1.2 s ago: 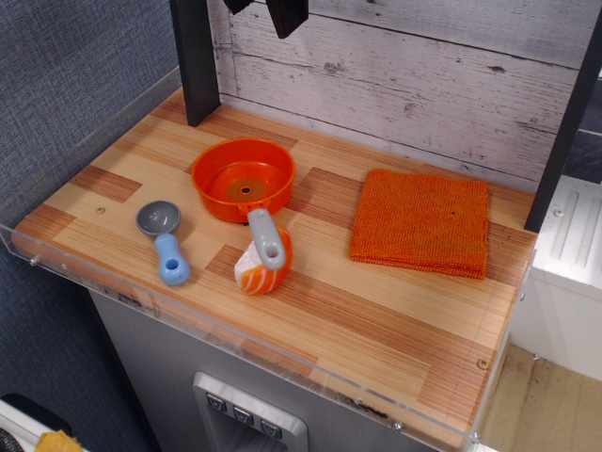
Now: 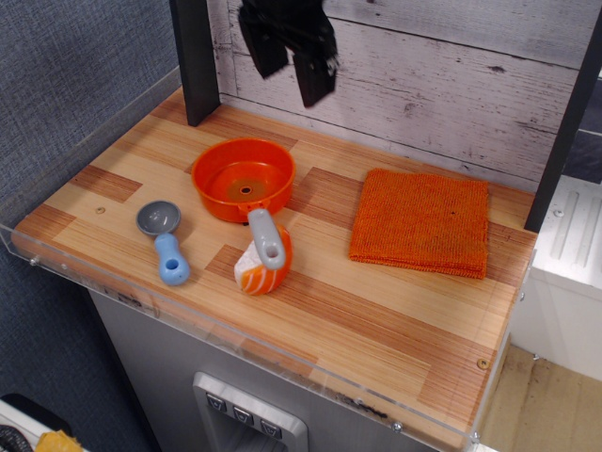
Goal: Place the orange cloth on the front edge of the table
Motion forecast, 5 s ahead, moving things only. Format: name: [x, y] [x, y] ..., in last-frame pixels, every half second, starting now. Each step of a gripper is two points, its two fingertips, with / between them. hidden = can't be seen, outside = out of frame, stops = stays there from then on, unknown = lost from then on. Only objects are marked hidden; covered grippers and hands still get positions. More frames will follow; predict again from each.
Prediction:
orange cloth: [421, 222] [421, 222] [421, 222] [420, 222] [412, 224] [404, 225] [383, 261] [383, 303] [398, 327] [401, 323] [404, 320]
black robot gripper: [267, 76]/[311, 105] [303, 138]/[343, 175] [332, 186]/[369, 230] [355, 212]/[392, 256] [352, 220]/[391, 262] [349, 229]/[390, 269] [327, 266]/[371, 311] [323, 307]/[366, 360] [336, 327]/[379, 386] [335, 267]/[382, 323] [330, 192]/[382, 245]

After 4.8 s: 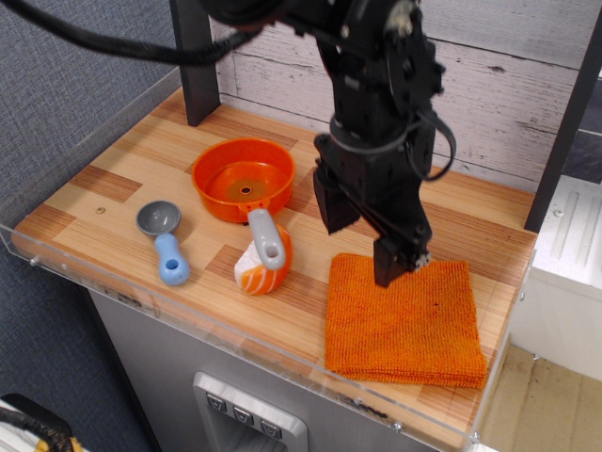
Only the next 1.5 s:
black robot gripper: [335, 232]/[384, 285] [322, 134]/[380, 185] [307, 79]/[370, 126] [300, 62]/[365, 106]

